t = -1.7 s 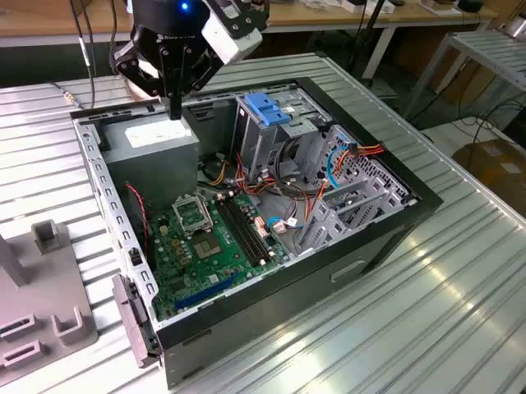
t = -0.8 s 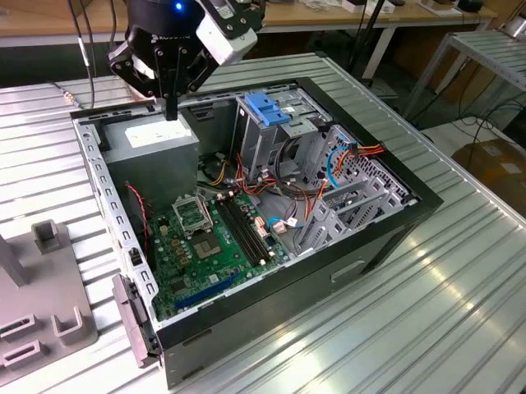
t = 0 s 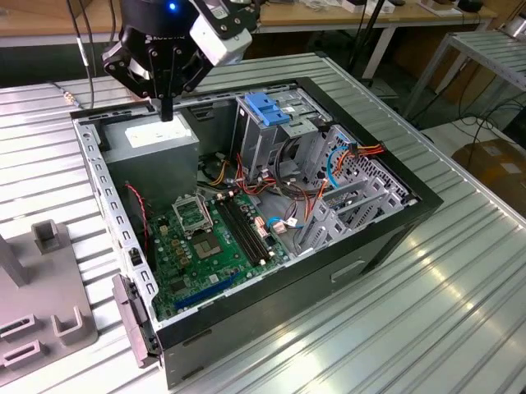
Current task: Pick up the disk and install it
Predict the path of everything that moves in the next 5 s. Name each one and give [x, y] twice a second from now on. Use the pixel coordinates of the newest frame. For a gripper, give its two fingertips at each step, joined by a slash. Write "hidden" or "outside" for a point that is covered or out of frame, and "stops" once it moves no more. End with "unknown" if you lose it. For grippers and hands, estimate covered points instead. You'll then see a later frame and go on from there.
gripper: [169, 119]/[169, 120] [167, 120]/[166, 120] [164, 120]/[164, 120] [162, 121]/[162, 121] [160, 121]/[159, 122] [157, 122]/[157, 122] [155, 123]/[154, 123] [150, 123]/[150, 124] [143, 124]/[142, 124] [134, 124]/[134, 124] [121, 125]/[121, 125]

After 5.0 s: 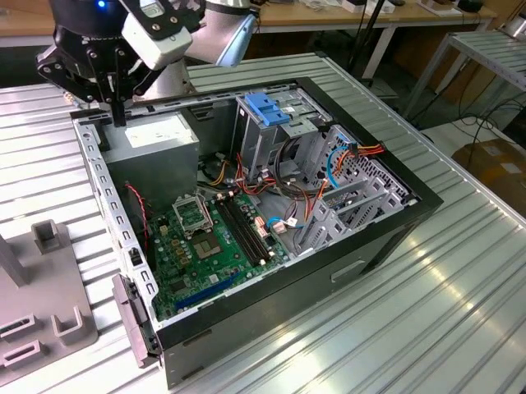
gripper: [121, 125]/[121, 125] [105, 127]/[105, 127] [91, 129]/[91, 129] [86, 130]/[86, 130] [79, 131]/[79, 131] [72, 132]/[72, 132] [62, 134]/[62, 134] [52, 136]/[52, 136] [42, 138]/[42, 138] [30, 140]/[29, 140] [19, 142]/[19, 142]

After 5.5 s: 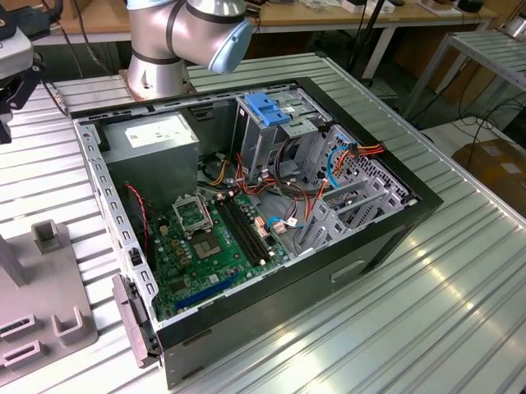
gripper: [7, 144]/[7, 144] outside outside outside outside outside outside outside outside stops

